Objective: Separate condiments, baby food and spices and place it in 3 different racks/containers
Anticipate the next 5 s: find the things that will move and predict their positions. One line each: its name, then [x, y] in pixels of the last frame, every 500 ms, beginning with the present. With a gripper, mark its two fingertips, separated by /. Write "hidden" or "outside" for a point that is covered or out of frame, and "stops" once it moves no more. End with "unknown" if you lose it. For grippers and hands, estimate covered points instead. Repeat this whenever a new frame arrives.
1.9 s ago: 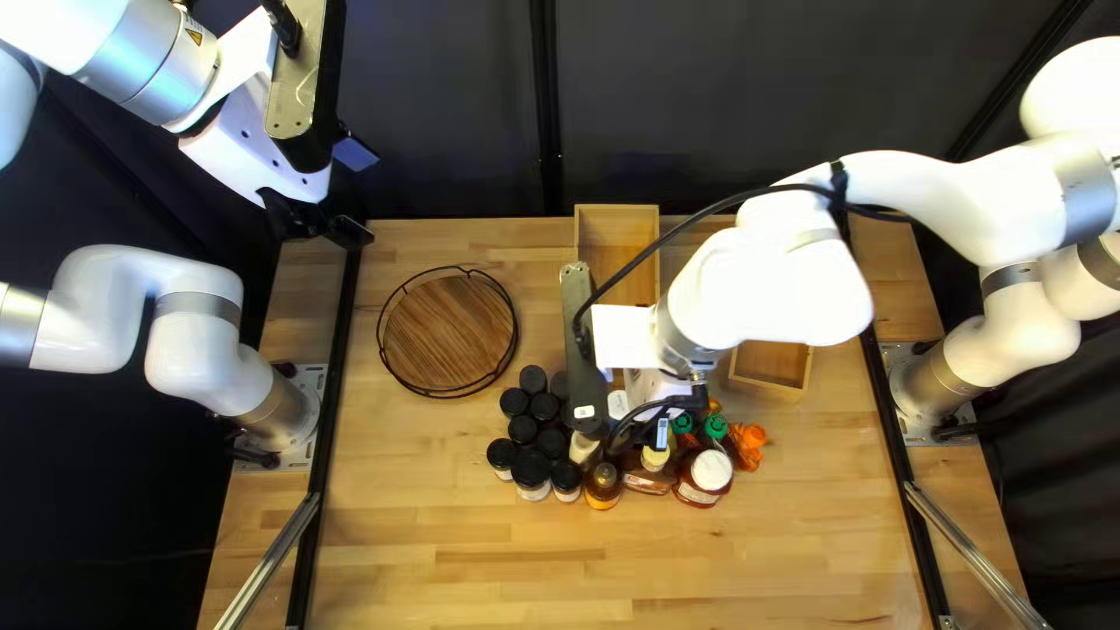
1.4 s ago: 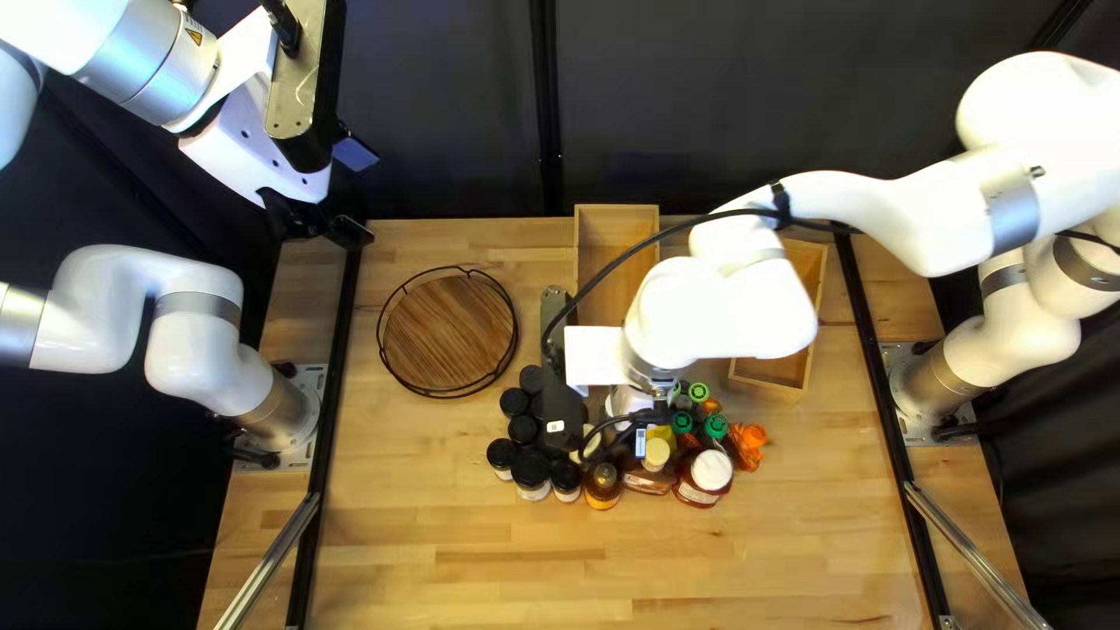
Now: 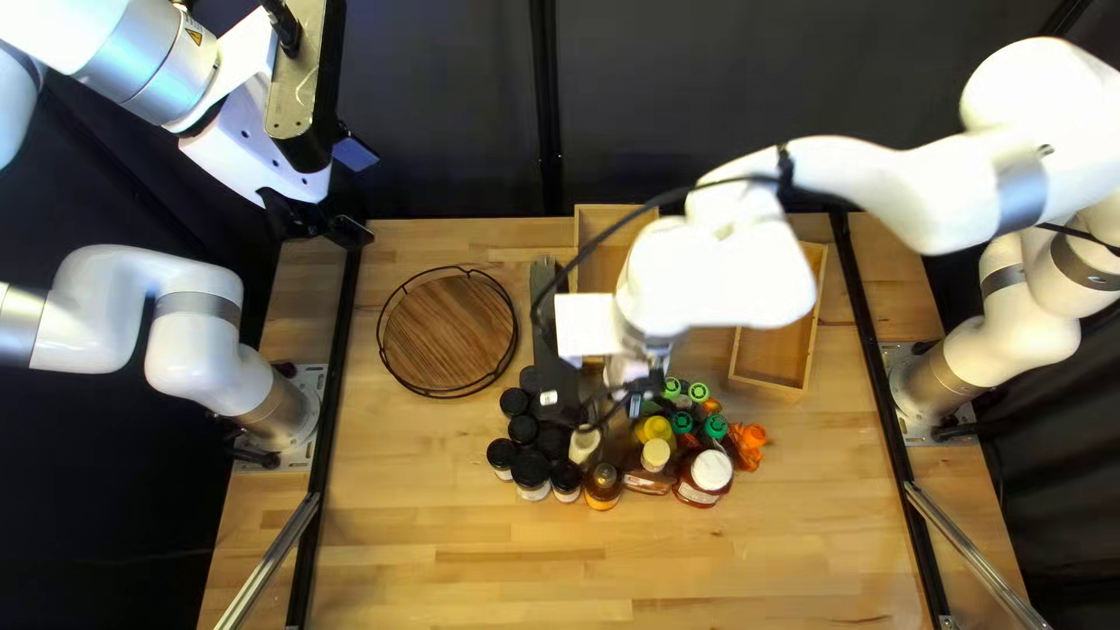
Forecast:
tall bottle with blue neck and white cap: [614, 411] [613, 305] [621, 239] [630, 233] stops
right gripper: [619, 406]/[619, 380] [620, 289]/[620, 263] [626, 218]/[628, 194] [633, 218]/[638, 191] [633, 223]/[640, 187] [636, 239]/[645, 194] [645, 288]/[657, 230] [668, 419]/[672, 354] [677, 494]/[675, 427] [668, 492]/[666, 441] [666, 466]/[665, 435]

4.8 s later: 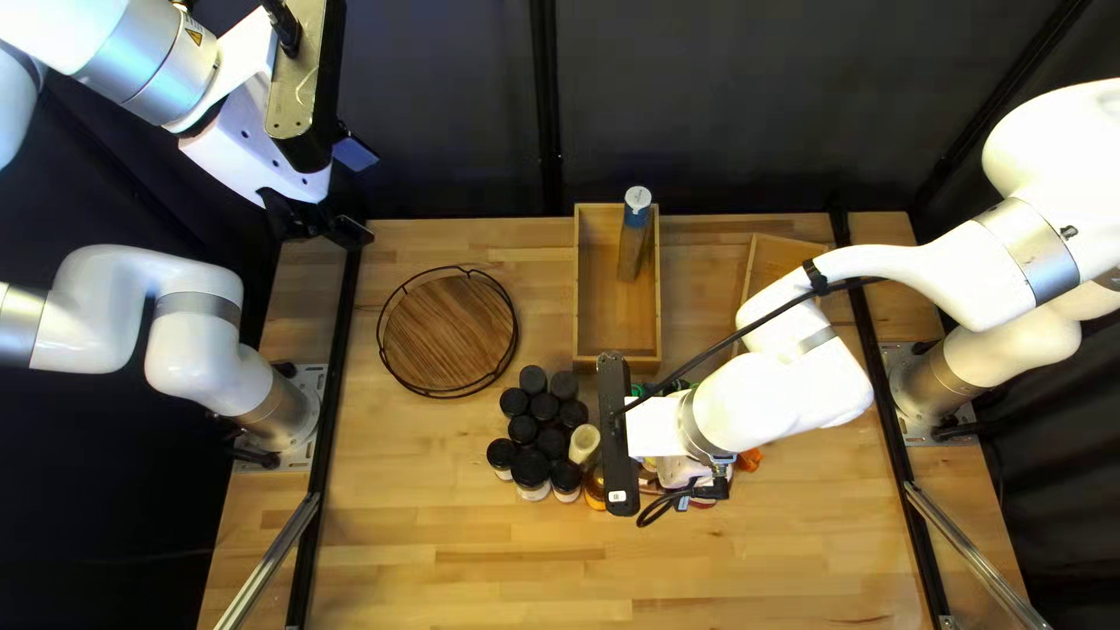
brown sauce bottle with tan cap: [651, 469] [658, 454] [653, 417] [614, 321] [599, 267] [604, 247] [604, 241] [602, 239] [602, 246] stops
right gripper: [661, 476]/[660, 445] [671, 454]/[670, 425] [666, 412]/[668, 385] [615, 312]/[631, 290] [590, 252]/[608, 235] [591, 234]/[609, 219] [590, 226]/[608, 211] [587, 225]/[609, 208] [571, 227]/[617, 197] [575, 254]/[625, 214] [655, 344]/[684, 292]

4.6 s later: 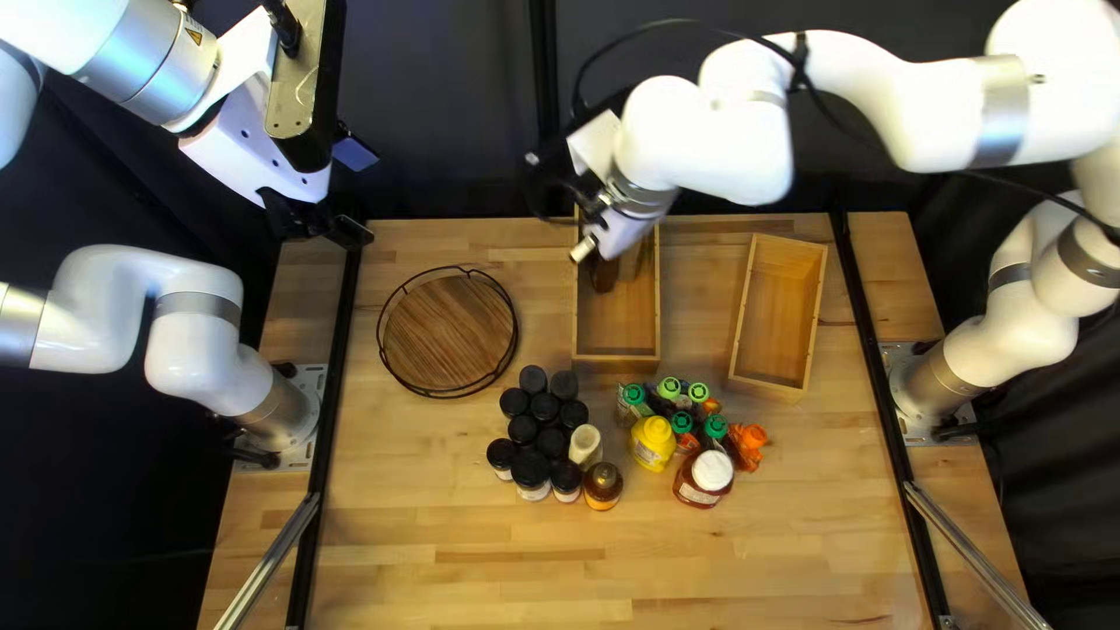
orange baby food pouch: [745, 446] [745, 446] [745, 446] [745, 446] [746, 446] [754, 436] [777, 362] [788, 307] [791, 285] [792, 282] [797, 277]
right gripper: [577, 261]/[627, 219] [675, 365]/[698, 310] [753, 452]/[755, 388] [765, 473]/[760, 420] [759, 452]/[757, 435] [769, 437]/[768, 421] [788, 359]/[793, 344] [793, 300]/[803, 287] [794, 275]/[805, 263] [792, 281]/[813, 250] [776, 335]/[802, 289]

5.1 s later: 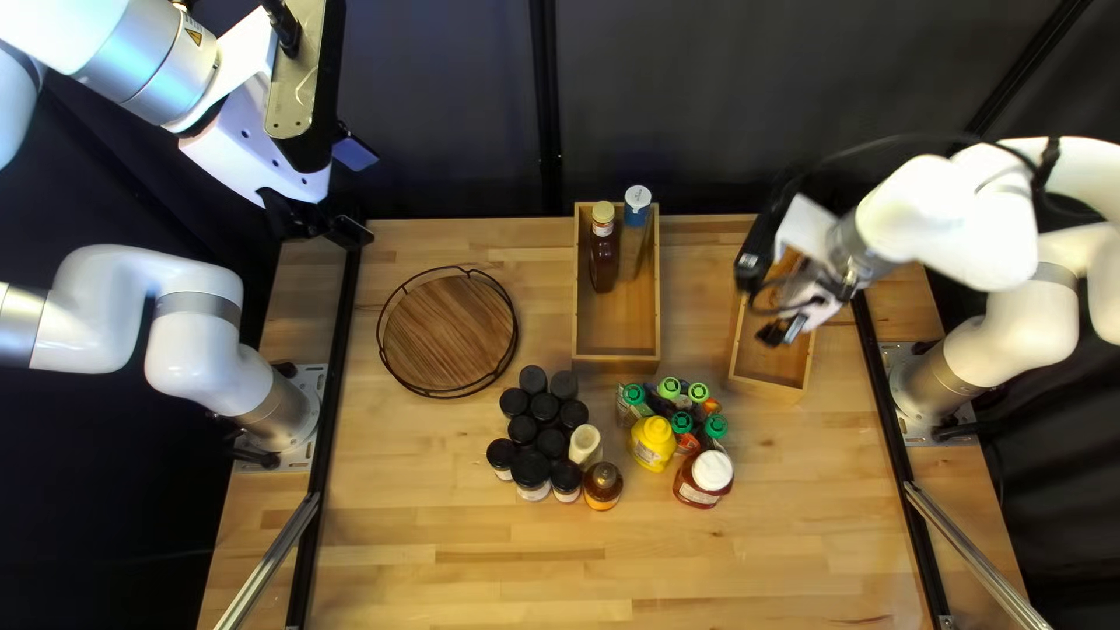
green baby food pouch with dark green cap: [711, 436] [711, 436] [711, 436] [712, 435] [732, 405] [753, 347] [771, 288] [772, 278] stops
right gripper: [773, 345]/[800, 297] [731, 415]/[761, 369] [708, 442]/[733, 409] [710, 435]/[725, 417] [736, 402]/[747, 388] [757, 337]/[768, 325] [771, 270]/[783, 259] [772, 258]/[785, 247] [761, 261]/[786, 240] [749, 287]/[787, 251] [738, 334]/[774, 291]

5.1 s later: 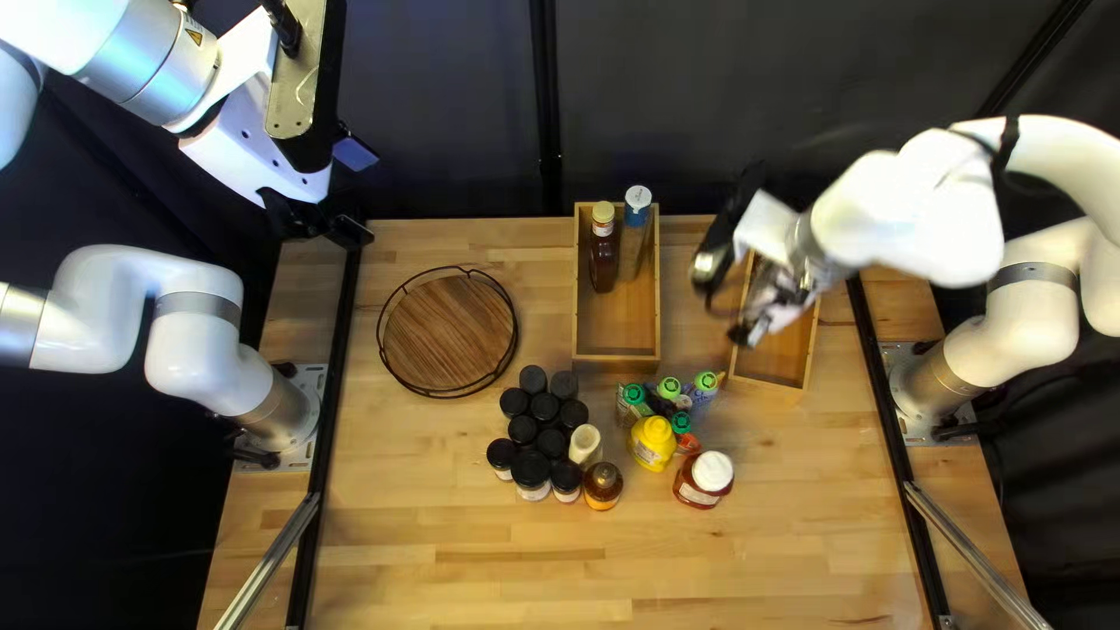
white Gerber pouch with light green cap: [702, 396] [702, 396] [702, 396] [702, 396] [702, 396] [702, 396] [702, 396] [702, 395] [730, 368] [758, 335] [764, 326]
right gripper: [737, 341]/[772, 297] [733, 384]/[744, 331] [728, 415]/[721, 356] [719, 409]/[713, 353] [717, 399]/[712, 345] [730, 384]/[725, 336] [717, 388]/[714, 356] [706, 391]/[705, 374] [742, 357]/[742, 340] [772, 318]/[776, 301] [777, 307]/[785, 291]

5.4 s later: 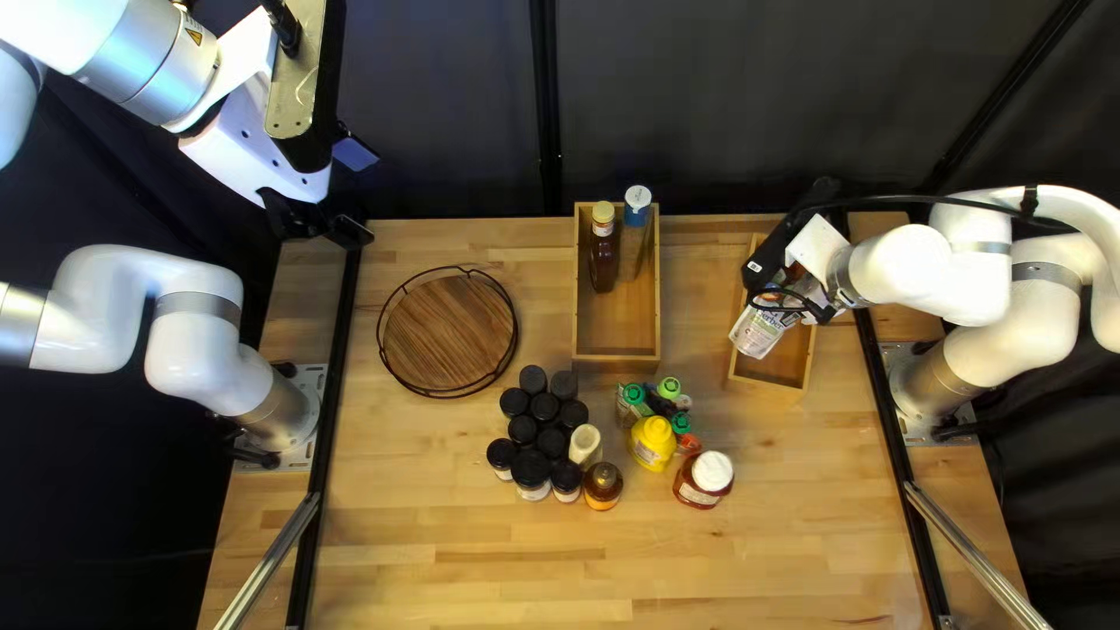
white Gerber pouch with light green cap: [763, 327] [767, 322] [768, 326] [773, 307] [773, 308] [771, 311] stops
right gripper: [775, 308]/[784, 292] [781, 302]/[789, 287] [781, 306]/[789, 290] [781, 300]/[789, 284] [775, 315]/[795, 280] [767, 333]/[790, 292] [759, 352]/[785, 305] [744, 405]/[764, 347] [722, 498]/[735, 434] [707, 510]/[723, 449] [703, 502]/[719, 446]

